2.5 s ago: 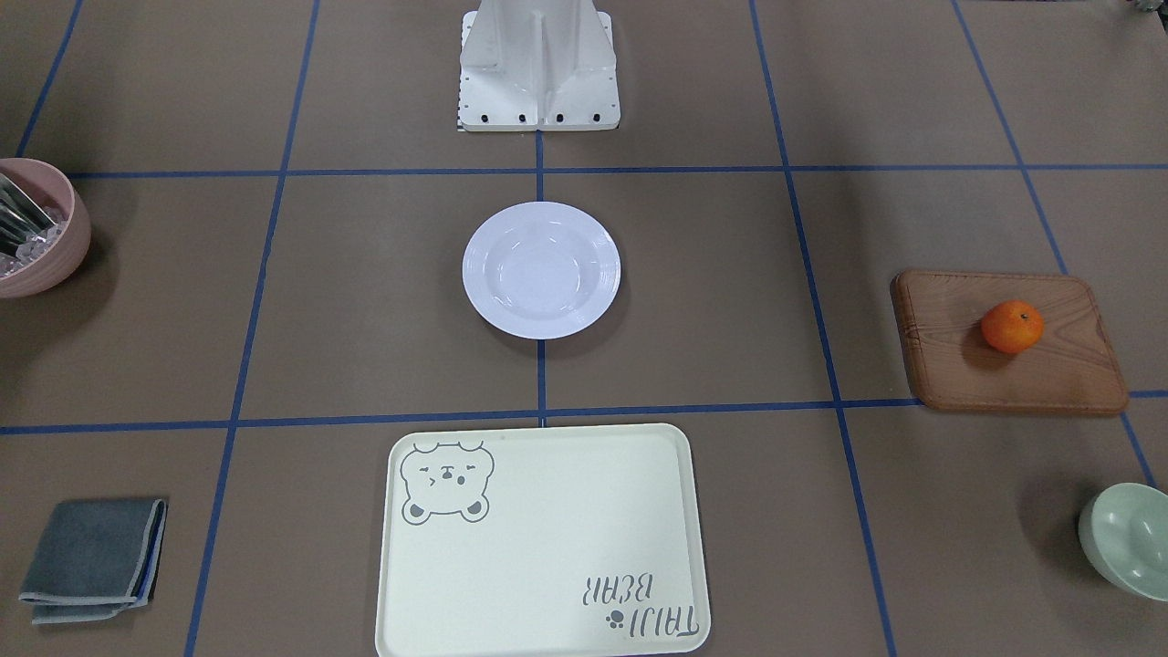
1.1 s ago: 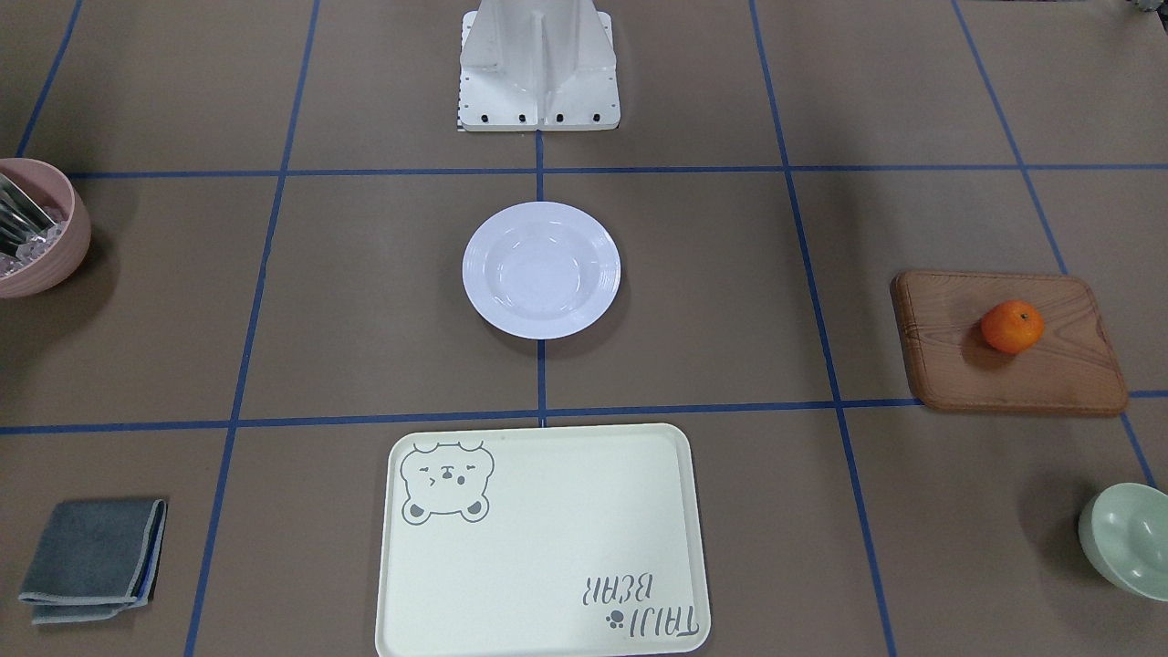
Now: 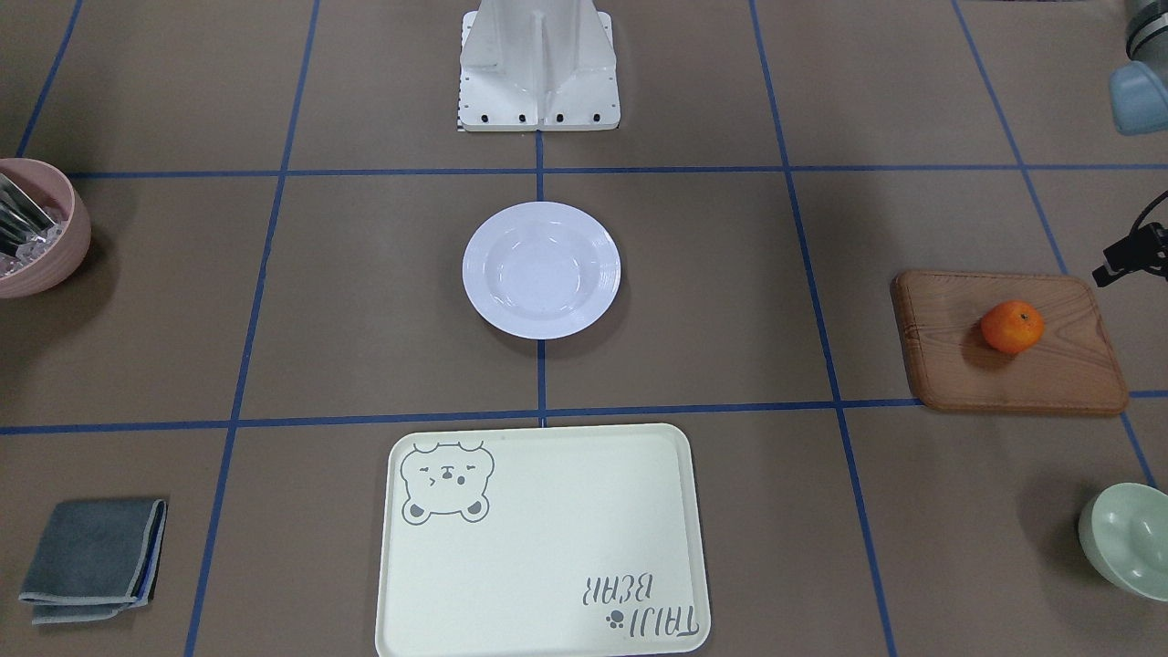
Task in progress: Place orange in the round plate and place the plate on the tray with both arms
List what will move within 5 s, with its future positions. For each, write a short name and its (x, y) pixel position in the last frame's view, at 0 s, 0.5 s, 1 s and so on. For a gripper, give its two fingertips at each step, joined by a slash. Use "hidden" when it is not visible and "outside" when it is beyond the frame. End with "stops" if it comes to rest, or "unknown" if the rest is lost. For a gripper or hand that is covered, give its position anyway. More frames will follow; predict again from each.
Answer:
orange: (1011, 327) (1011, 327) (1011, 327) (1011, 327) (1011, 327) (1011, 327) (1009, 327) (1005, 328) (991, 328) (898, 322) (802, 316)
robot's left gripper: (1166, 277)/(1102, 280) (1117, 283)/(1053, 287) (1111, 296)/(1048, 300) (1079, 315)/(1015, 315) (1059, 322)/(997, 321) (1051, 329)/(990, 326) (1049, 329)/(988, 326) (1041, 328)/(981, 325) (1021, 328)/(973, 324) (993, 316)/(942, 314) (804, 304)/(753, 313)

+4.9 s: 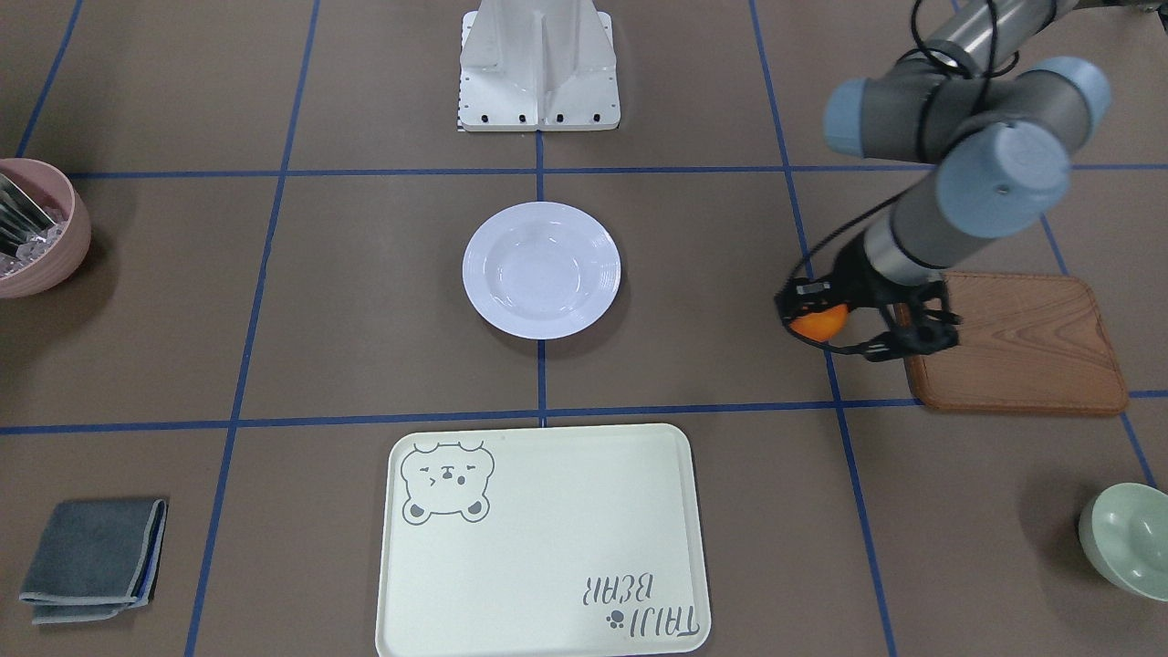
orange: (818, 318) (703, 304) (589, 290) (552, 276) (547, 268) stops
robot's left gripper: (838, 310)/(787, 317) (662, 285)/(612, 297) (590, 279)/(542, 290) (575, 268)/(529, 279) (576, 252)/(521, 264) (608, 249)/(547, 259) (725, 298)/(659, 308) (906, 320)/(832, 327) (990, 322)/(913, 325) (1003, 324)/(926, 328) (1007, 323)/(931, 328)
robot's right gripper: outside outside outside outside outside outside (40, 283)/outside (280, 302)/(228, 302) (409, 278)/(371, 285) (447, 256)/(413, 266) (474, 252)/(439, 264)

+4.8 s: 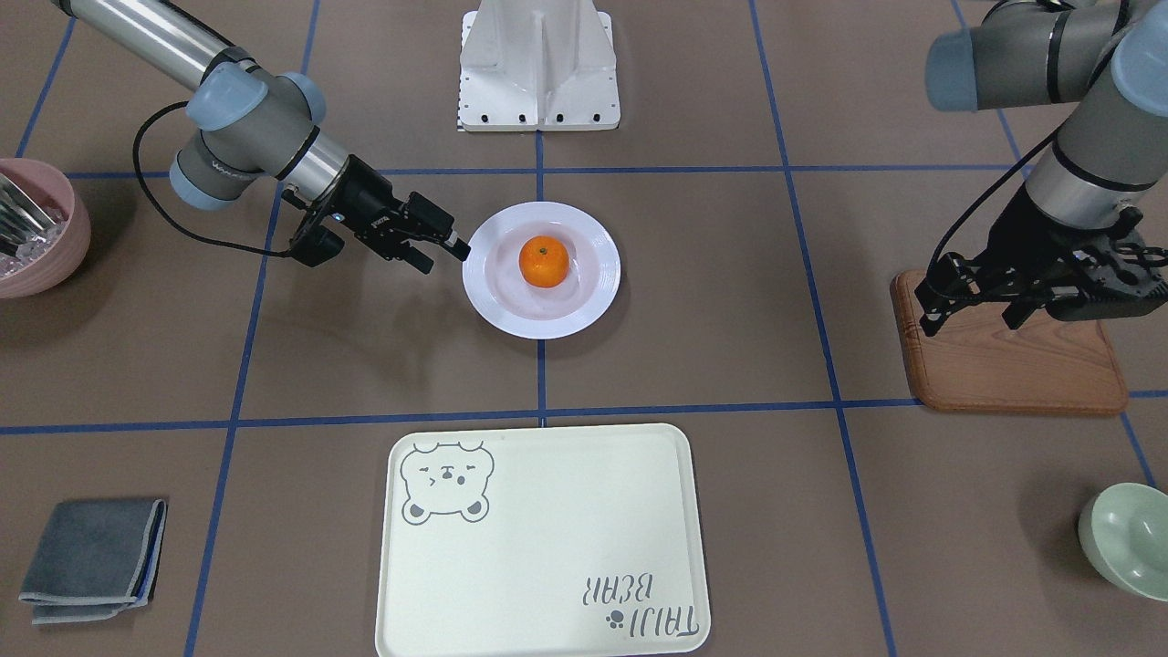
orange: (544, 261) (544, 261) (544, 261) (544, 261) (546, 261) (549, 262) (552, 263) (574, 271) (605, 294) (615, 370) (603, 474)
round white plate: (540, 270) (540, 270) (540, 270) (540, 270) (543, 271) (546, 271) (549, 272) (568, 273) (594, 286) (601, 356) (590, 457)
robot's right gripper: (466, 251)/(432, 262) (482, 257)/(448, 269) (495, 260)/(461, 272) (510, 252)/(475, 264) (511, 256)/(477, 268) (517, 258)/(482, 270) (527, 258)/(493, 268) (528, 266)/(516, 270) (543, 272)/(540, 273) (546, 311)/(543, 312) (531, 433)/(527, 433)

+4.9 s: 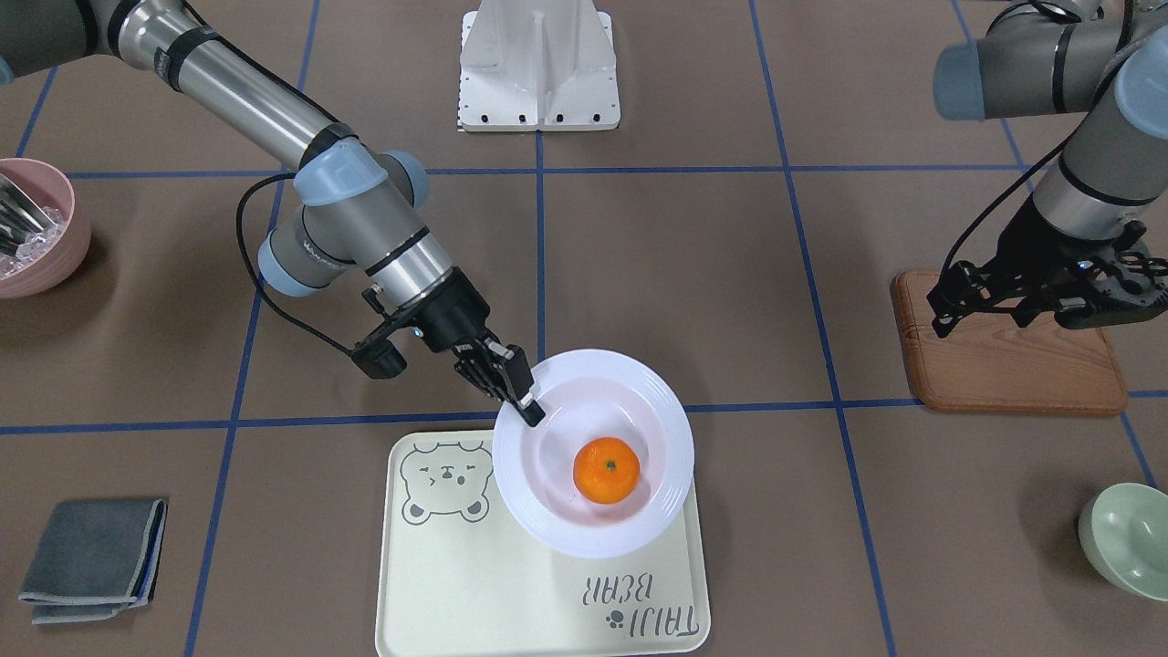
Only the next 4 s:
orange: (606, 469) (587, 502) (568, 535) (557, 552) stops
round white plate: (593, 453) (574, 486) (554, 519) (544, 537) stops
robot's left gripper: (1014, 322)/(940, 330) (1014, 323)/(940, 331) (1014, 323)/(940, 331) (1015, 322)/(941, 330) (1024, 320)/(949, 327) (1100, 299)/(1022, 298) outside/(1145, 255) outside outside
robot's right gripper: (532, 416)/(529, 415) (513, 491)/(509, 489) (496, 499)/(490, 495) (453, 483)/(411, 469) (299, 400)/(228, 384) (4, 319)/outside outside outside outside

